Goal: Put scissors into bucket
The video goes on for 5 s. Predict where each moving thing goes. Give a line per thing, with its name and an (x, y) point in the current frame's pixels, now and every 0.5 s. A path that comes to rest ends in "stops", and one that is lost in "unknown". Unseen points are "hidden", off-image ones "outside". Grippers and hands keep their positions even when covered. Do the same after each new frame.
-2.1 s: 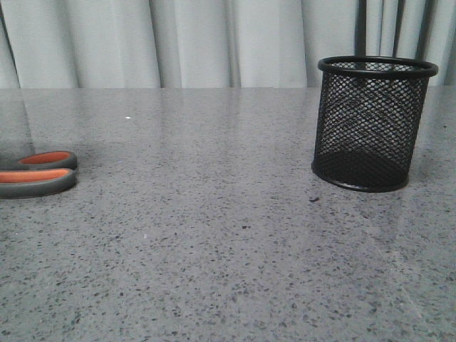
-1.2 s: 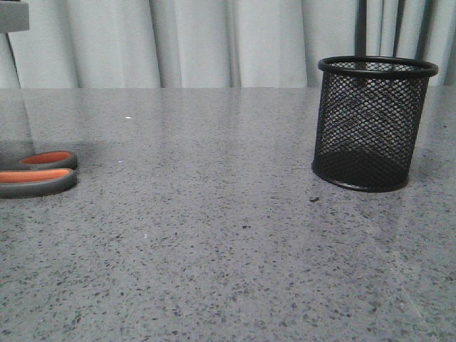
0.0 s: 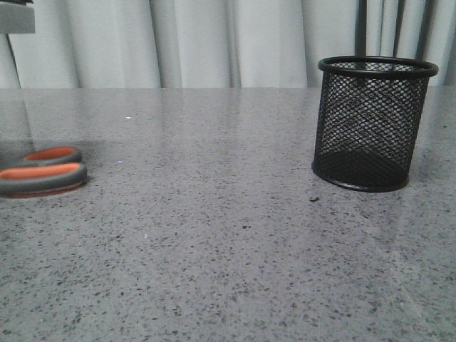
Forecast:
gray and orange scissors: (36, 172) hidden hidden hidden hidden hidden hidden (342, 5) (416, 27) (413, 45) (410, 63)

